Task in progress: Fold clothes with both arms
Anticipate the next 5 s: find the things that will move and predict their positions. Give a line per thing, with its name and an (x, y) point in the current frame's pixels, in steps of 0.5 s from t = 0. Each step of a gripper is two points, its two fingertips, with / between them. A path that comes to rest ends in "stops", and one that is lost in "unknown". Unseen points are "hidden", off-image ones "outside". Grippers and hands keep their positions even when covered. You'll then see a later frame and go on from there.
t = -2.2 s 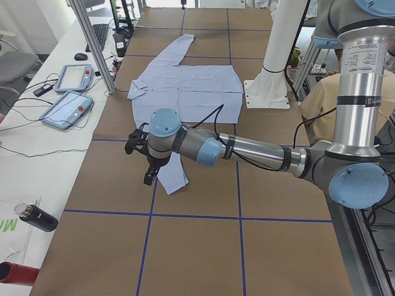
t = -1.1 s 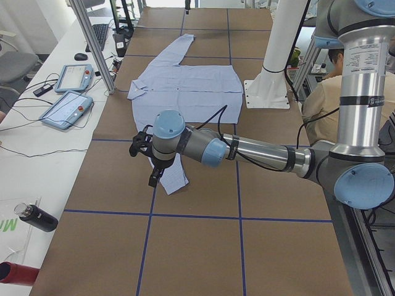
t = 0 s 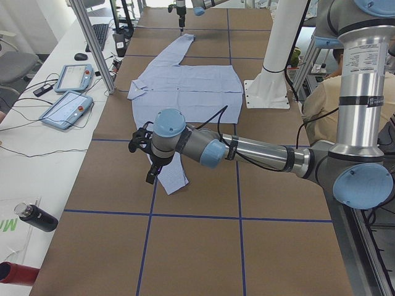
robot's left gripper: (152, 180)/(163, 161) (152, 178)/(161, 159) (152, 178)/(161, 159) (151, 178)/(161, 158) (151, 177)/(161, 158) (151, 176)/(161, 157) (151, 175)/(161, 156) (151, 175)/(161, 156) (151, 174)/(161, 155) stops
robot's right gripper: (183, 32)/(184, 28) (183, 34)/(185, 30) (184, 35)/(186, 30) (183, 36)/(185, 31) (184, 36)/(185, 32) (185, 36)/(187, 32) (185, 37)/(186, 33) (185, 37)/(186, 34) (185, 37)/(186, 34) (186, 36)/(186, 36) (183, 35)/(183, 35)

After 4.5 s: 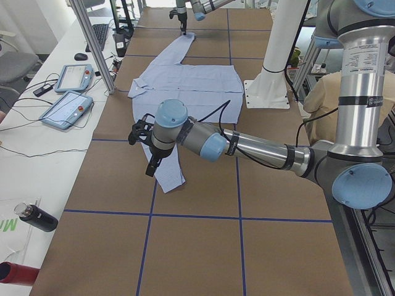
robot's left gripper: (151, 173)/(161, 154) (151, 171)/(161, 152) (151, 168)/(161, 150) (151, 168)/(161, 149) (151, 168)/(161, 149) (152, 169)/(162, 150) (152, 170)/(162, 151) (152, 170)/(162, 151) (153, 168)/(163, 150) (147, 176)/(156, 157) (150, 182)/(156, 164)
robot's right gripper: (186, 36)/(186, 36) (182, 35)/(182, 35) (175, 36)/(175, 36) (167, 49)/(167, 49) (160, 62)/(160, 62) (161, 77)/(161, 77) (162, 84)/(162, 84) (160, 89)/(160, 89) (157, 90)/(161, 87) (154, 87)/(161, 81) (158, 74)/(165, 70)

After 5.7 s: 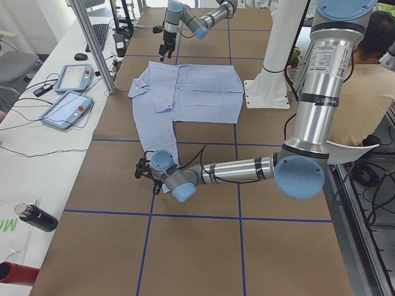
light blue long-sleeved shirt: (181, 101) (181, 101) (181, 101) (181, 101) (181, 101) (181, 100) (181, 100) (182, 98) (183, 96) (184, 94) (185, 93)
robot's left gripper: (158, 190)/(162, 176) (160, 191)/(163, 180) (163, 193)/(165, 182) (165, 193)/(168, 183) (167, 193)/(169, 186) (169, 189)/(169, 189) (176, 174)/(176, 174) (165, 139)/(165, 139) (159, 101)/(159, 101) (163, 70)/(163, 70) (169, 58)/(169, 58)
robot's right gripper: (162, 62)/(169, 59) (162, 62)/(169, 59) (162, 61)/(169, 58) (161, 61)/(168, 58) (161, 60)/(168, 58) (162, 60)/(169, 57) (165, 56)/(171, 53) (167, 43)/(172, 40) (169, 31)/(172, 27) (171, 27)/(174, 22) (172, 26)/(175, 22)

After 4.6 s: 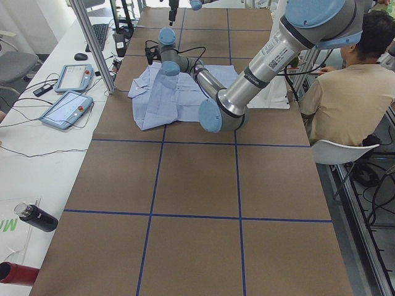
robot's left gripper: (164, 68)/(164, 68) (169, 58)/(169, 58) (173, 58)/(173, 58) (172, 56)/(172, 56) (172, 58)/(172, 58) (171, 58)/(171, 57) (171, 59)/(168, 51) (175, 64)/(172, 51) (177, 73)/(175, 59) (175, 71)/(174, 57) (176, 69)/(176, 54)
robot's right gripper: (171, 26)/(174, 22) (172, 26)/(175, 22) (173, 26)/(175, 22) (173, 26)/(175, 22) (173, 26)/(176, 22) (174, 27)/(177, 22) (177, 27)/(180, 23) (185, 38)/(189, 36) (197, 49)/(204, 48) (215, 55)/(223, 54) (228, 62)/(234, 60)

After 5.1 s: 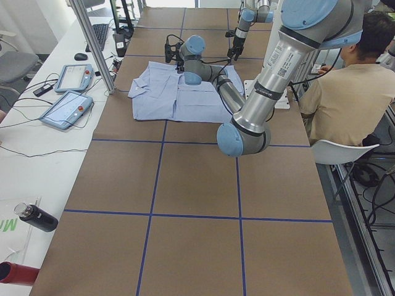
robot's left gripper: (177, 69)/(176, 54) (177, 71)/(177, 56) (178, 72)/(177, 57) (178, 71)/(177, 56) (178, 71)/(177, 55) (178, 71)/(178, 56) (184, 79)/(183, 63) (204, 98)/(201, 82) (223, 114)/(219, 100) (232, 121)/(228, 111) (236, 123)/(231, 114)

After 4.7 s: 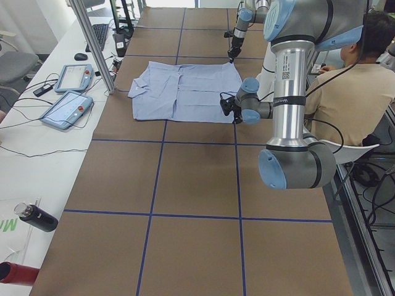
robot's left gripper: (233, 122)/(229, 112) (237, 124)/(232, 115) (238, 124)/(235, 116) (238, 124)/(235, 117) (237, 124)/(235, 119) (236, 120)/(236, 119) (237, 116)/(237, 116) (241, 105)/(241, 105) (243, 95)/(243, 95) (227, 94)/(226, 94) (206, 97)/(206, 96)
robot's right gripper: (231, 63)/(231, 63) (231, 63)/(231, 63) (231, 63)/(231, 63) (231, 63)/(231, 63) (231, 63)/(231, 63) (231, 63)/(231, 62) (230, 62)/(230, 62) (230, 57)/(230, 57) (223, 52)/(223, 52) (215, 52)/(215, 52) (203, 47)/(203, 47)

